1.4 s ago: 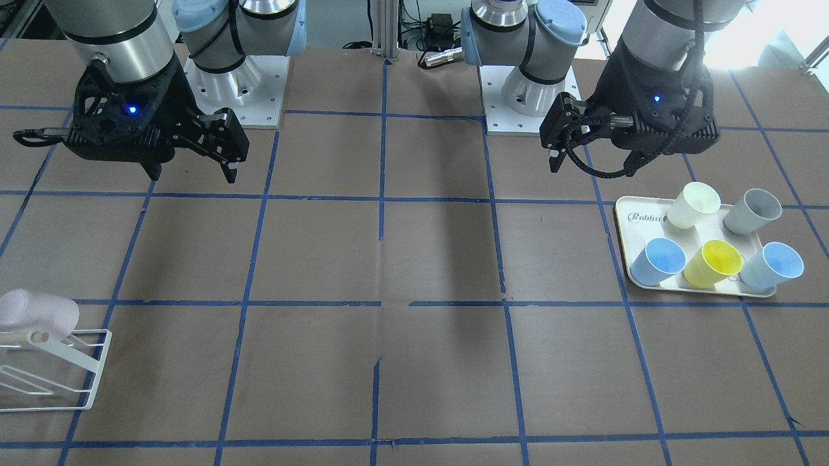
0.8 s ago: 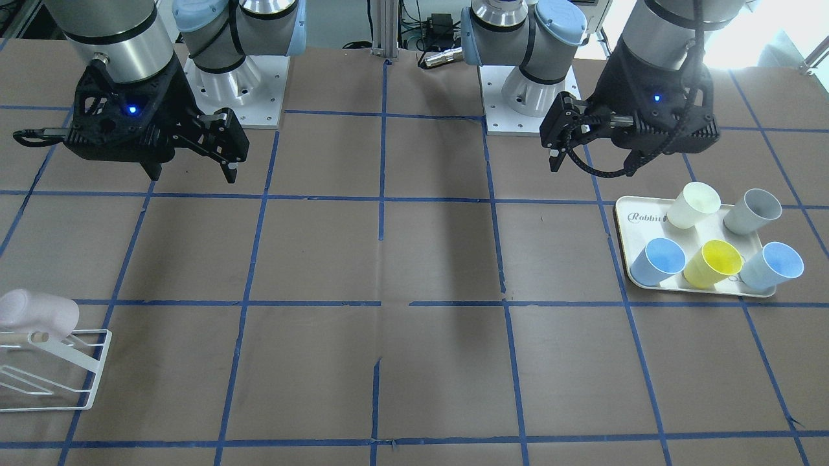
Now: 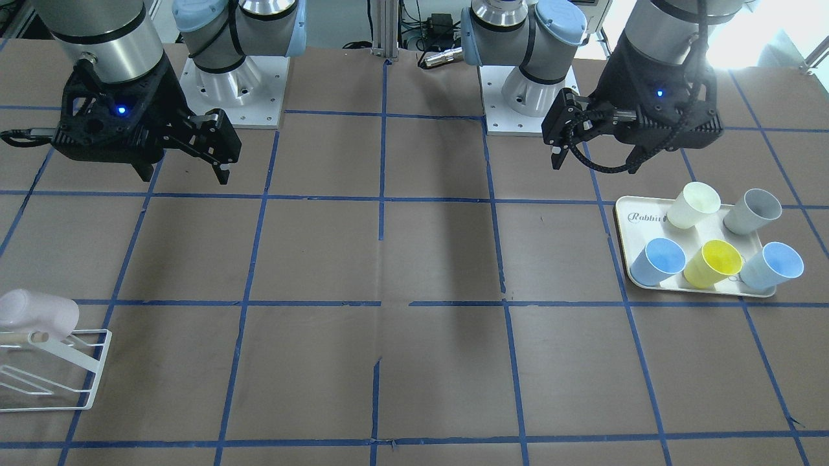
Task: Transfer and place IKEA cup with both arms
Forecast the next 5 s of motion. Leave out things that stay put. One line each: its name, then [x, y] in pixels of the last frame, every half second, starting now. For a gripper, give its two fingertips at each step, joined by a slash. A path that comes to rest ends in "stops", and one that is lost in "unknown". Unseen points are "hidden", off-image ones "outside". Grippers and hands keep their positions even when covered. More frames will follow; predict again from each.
robot's right gripper: [224, 180]/[155, 178] [203, 182]/[133, 181] [133, 187]/[60, 187] [57, 200]/outside [34, 231]/outside [38, 268]/outside [39, 288]/outside [49, 295]/outside [56, 294]/outside [59, 297]/outside [61, 303]/[6, 321]

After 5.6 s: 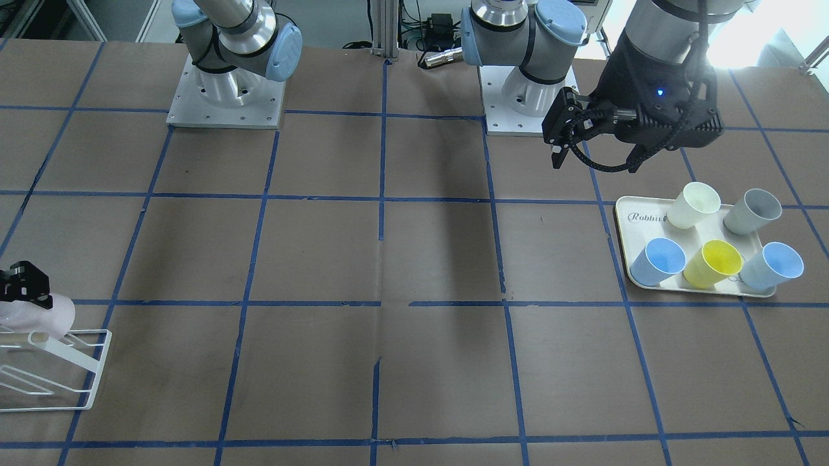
pale pink cup: [34, 313] [25, 305] [34, 284] [77, 240] [120, 195] [196, 162] [280, 132] [360, 103] [390, 97] [411, 92] [417, 90]
robot's left gripper: [626, 168]/[558, 165] [626, 168]/[558, 165] [625, 168]/[558, 165] [626, 167]/[558, 164] [626, 165]/[559, 162] [633, 163]/[567, 159] [655, 156]/[602, 142] [602, 169]/[577, 146] [523, 165]/[521, 135] [469, 144]/[470, 108] [442, 137]/[444, 100]
robot's right gripper: [52, 304]/[8, 318] [42, 298]/outside [32, 274]/outside [49, 224]/[3, 239] [123, 180]/[88, 201] [213, 141]/[189, 170] [294, 110]/[280, 146] [356, 80]/[351, 121] [392, 73]/[388, 111] [403, 76]/[398, 113] [409, 72]/[404, 111]

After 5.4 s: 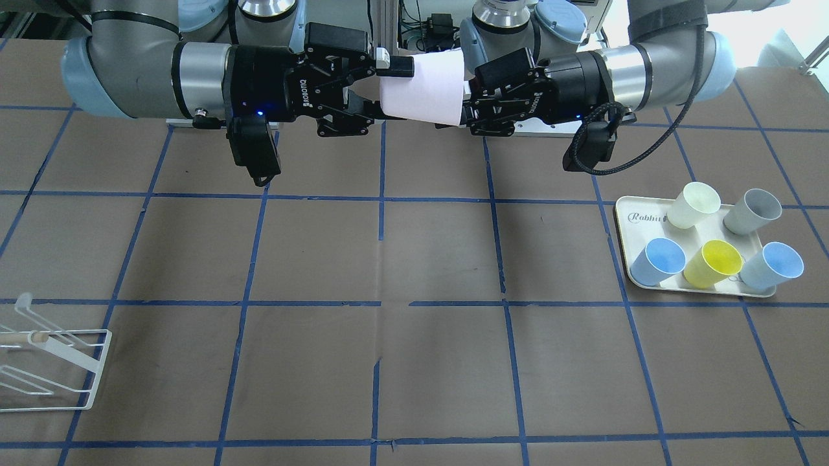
pale pink cup: [422, 88] [423, 81] [434, 85] [473, 113] [539, 144] [605, 175] [635, 193] [651, 205] stops
robot's left gripper: [433, 123]/[434, 99] [431, 106]/[431, 104] [437, 102]/[437, 100] [493, 136]/[492, 134] [577, 167]/[576, 166] [634, 184]/[632, 184] [660, 202]/[658, 202] [672, 212]/[670, 211] [670, 214]/[668, 213] [667, 215]/[665, 214] [681, 216]/[658, 206]
robot's right gripper: [412, 71]/[407, 109] [412, 71]/[407, 108] [403, 60]/[396, 108] [354, 108]/[332, 140] [292, 164]/[247, 176] [236, 180]/[180, 177] [218, 192]/[153, 184] [214, 199]/[147, 192] [229, 193]/[164, 188] [238, 190]/[174, 187] [239, 189]/[176, 186]

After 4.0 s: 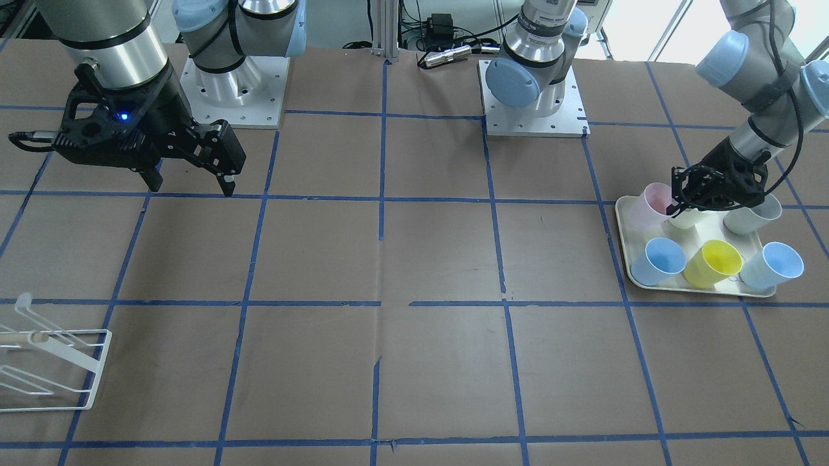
robot's left gripper: [670, 214]/[668, 213] [667, 215]/[665, 214] [683, 215]/[658, 205] [710, 204]/[669, 191] [695, 187]/[646, 179] [638, 174]/[583, 172] [620, 161]/[560, 163] [597, 161]/[534, 161] [607, 166]/[544, 159] [614, 169]/[550, 164] [613, 168]/[550, 165]

